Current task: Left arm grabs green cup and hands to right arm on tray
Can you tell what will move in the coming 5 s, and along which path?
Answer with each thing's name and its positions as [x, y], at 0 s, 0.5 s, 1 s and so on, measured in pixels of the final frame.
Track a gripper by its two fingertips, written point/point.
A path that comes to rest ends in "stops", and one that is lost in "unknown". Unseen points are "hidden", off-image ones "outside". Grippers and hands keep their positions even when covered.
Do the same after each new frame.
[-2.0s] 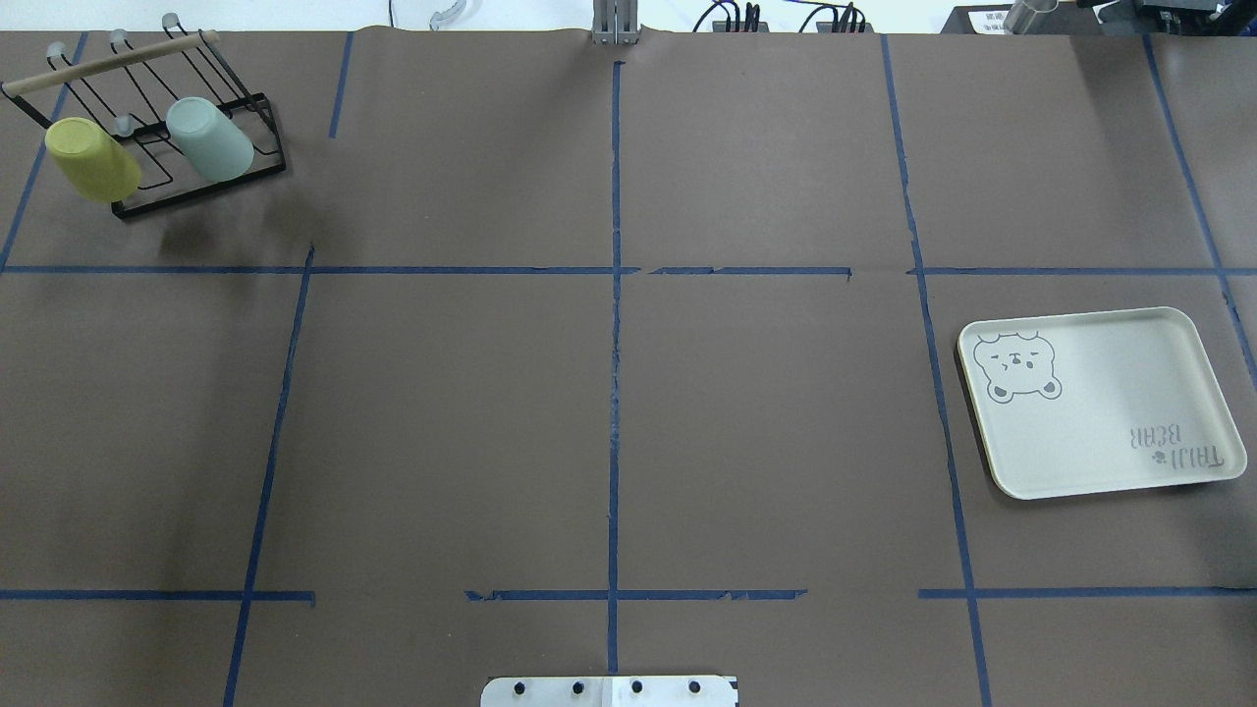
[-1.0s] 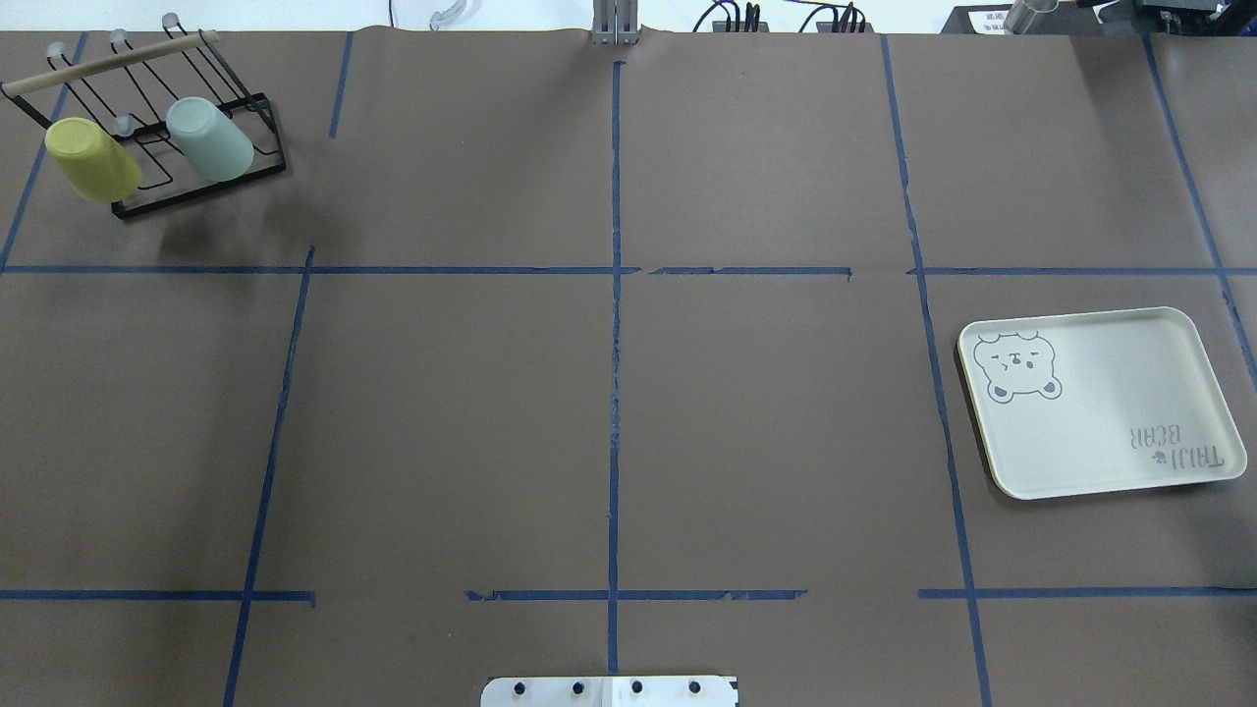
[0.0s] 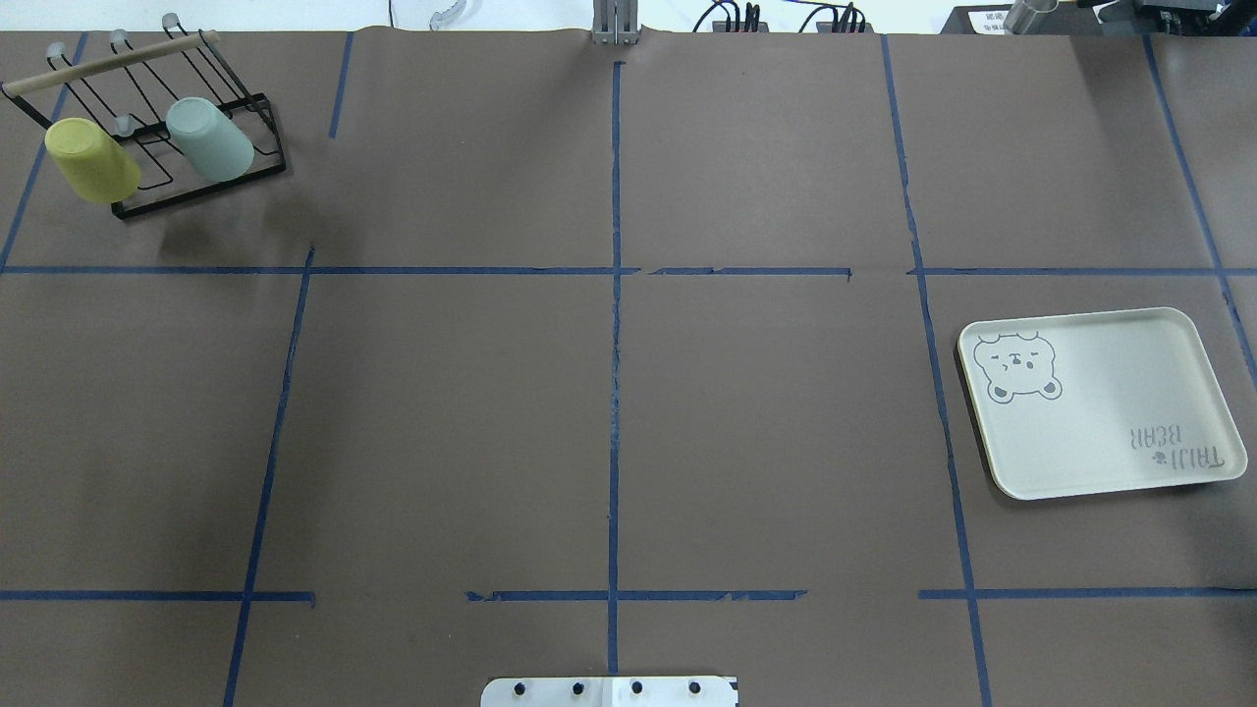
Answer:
pale green cup: [210, 139] [210, 139] [210, 139] [210, 139] [210, 139] [210, 139] [210, 139] [208, 139] [180, 110] [219, 120] [315, 163]
robot's left gripper: outside outside/[28, 196] [115, 134]/[195, 135] [136, 130]/[217, 128] [143, 129]/[223, 125] [154, 130]/[232, 129] [166, 137]/[242, 136] [180, 139]/[234, 139] [145, 102]/[203, 100] [115, 88]/[181, 86] [209, 142]/[270, 135]
robot's right gripper: outside outside outside outside outside outside outside outside outside outside [1223, 350]/outside

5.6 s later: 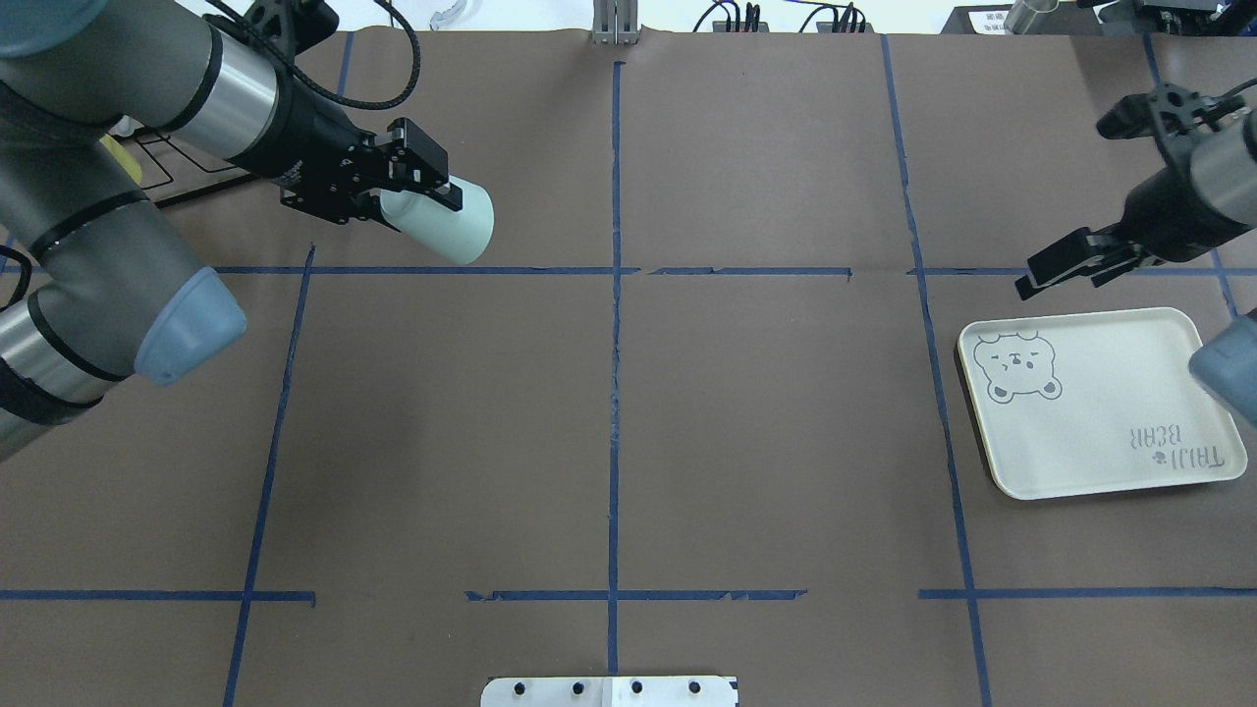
pale green cup: [438, 218] [522, 233] [585, 251] [602, 277] [621, 302] [634, 323] [642, 337] [647, 345] [656, 352] [658, 353] [666, 359]
robot's left gripper: [412, 223]/[462, 204] [503, 246]/[542, 218] [567, 268]/[591, 234] [595, 305]/[603, 269] [611, 330]/[614, 291] [626, 352]/[630, 314] [638, 366]/[641, 323] [647, 371]/[650, 326] [656, 378]/[659, 332] [656, 378]/[659, 333] [644, 384]/[645, 320]
robot's right gripper: [1018, 295]/[1084, 282] [847, 314]/[921, 314] [755, 304]/[818, 331] [749, 252]/[780, 313] [731, 269]/[730, 337] [700, 295]/[699, 355] [693, 299]/[692, 358] [684, 313]/[685, 365] [673, 338]/[674, 358] [675, 345]/[675, 350] [684, 347]/[684, 351]

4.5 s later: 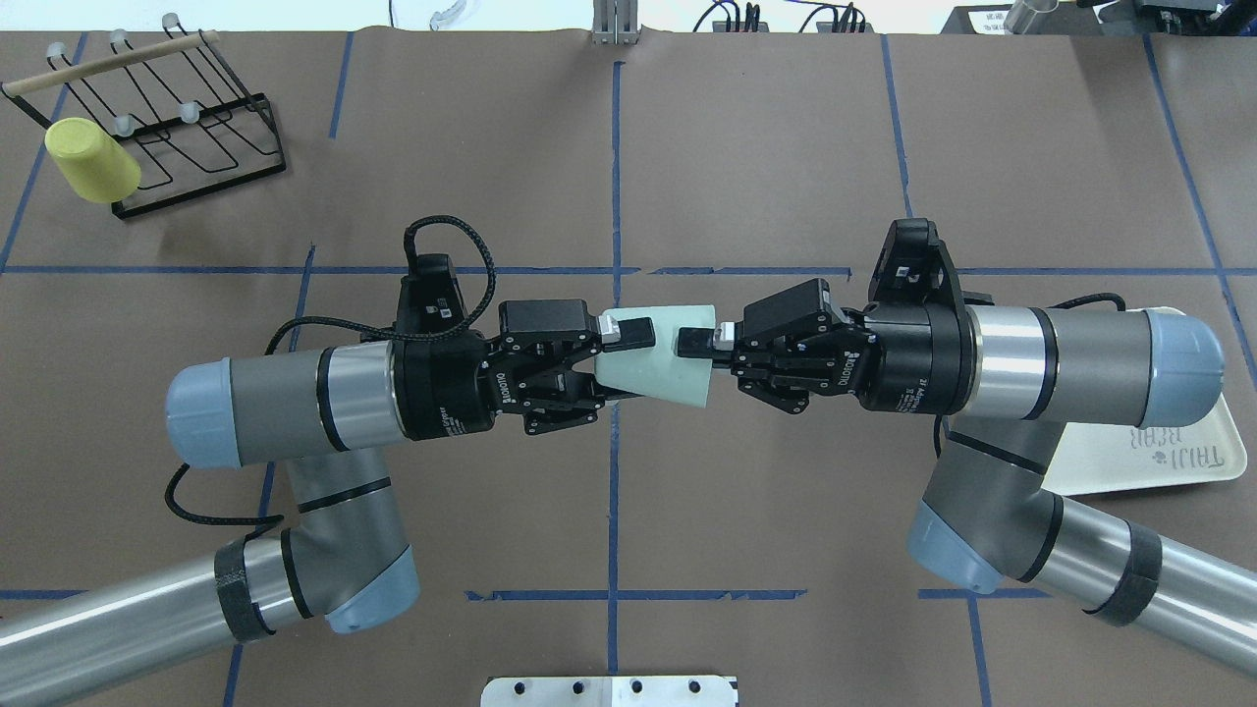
pale green cup: [658, 353] [667, 359] [790, 308] [930, 250] [1020, 257] [1079, 303] [1121, 344] [1150, 366] [1164, 376] [1145, 379] [1121, 372]
robot's left gripper: [656, 378]/[659, 333] [644, 384]/[645, 320] [639, 376]/[640, 312] [624, 324]/[633, 258] [576, 268]/[610, 206] [524, 253]/[577, 199] [498, 240]/[553, 187] stops
robot's right gripper: [675, 345]/[675, 350] [685, 347]/[684, 351] [769, 337]/[768, 339] [928, 236]/[929, 238] [1041, 217]/[1043, 219] [1071, 281]/[1073, 283] [1104, 336]/[1107, 337] [1132, 356]/[1134, 357] [1135, 392]/[1138, 391] [1122, 384]/[1125, 384] [1105, 374]/[1108, 374]

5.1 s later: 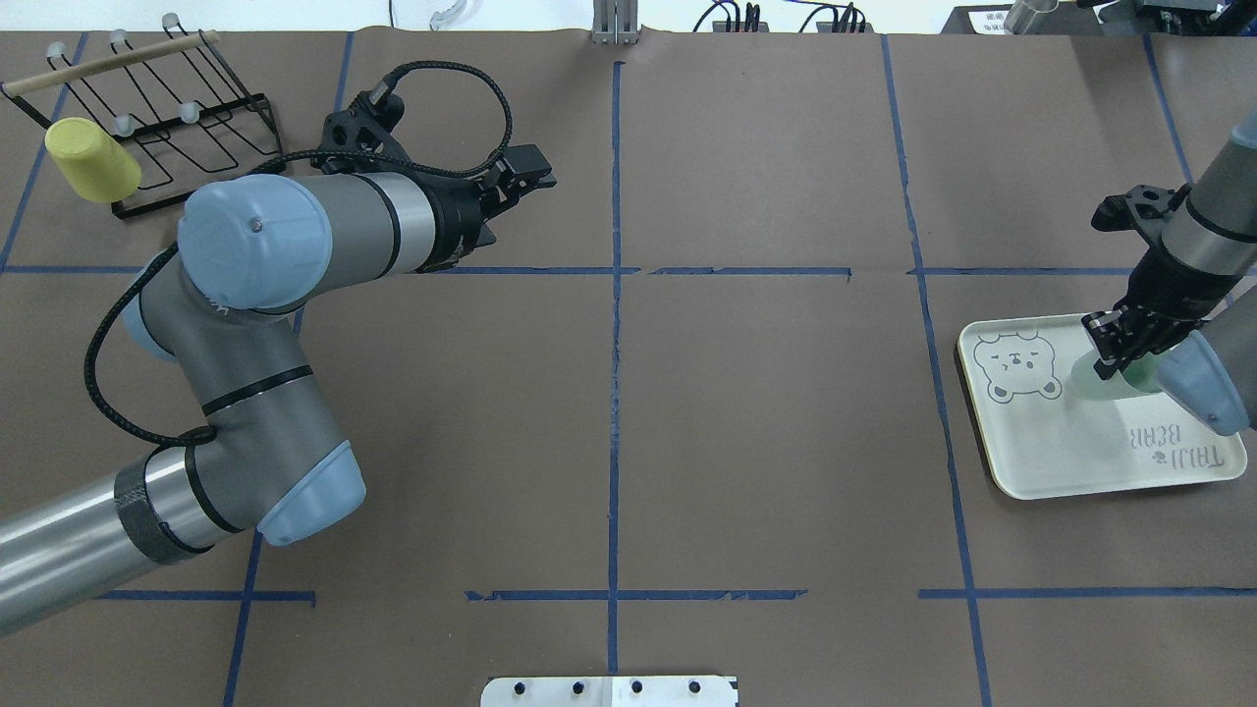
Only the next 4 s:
robot's left gripper: [494, 232]/[549, 179] [494, 231]/[549, 178] [489, 228]/[544, 176] [375, 227]/[455, 206] [111, 163]/[206, 178] outside outside outside outside
robot's right gripper: [1102, 375]/[1106, 374] [1080, 380]/[1113, 375] [1092, 329]/[1169, 319] [1171, 249]/outside outside outside outside outside outside

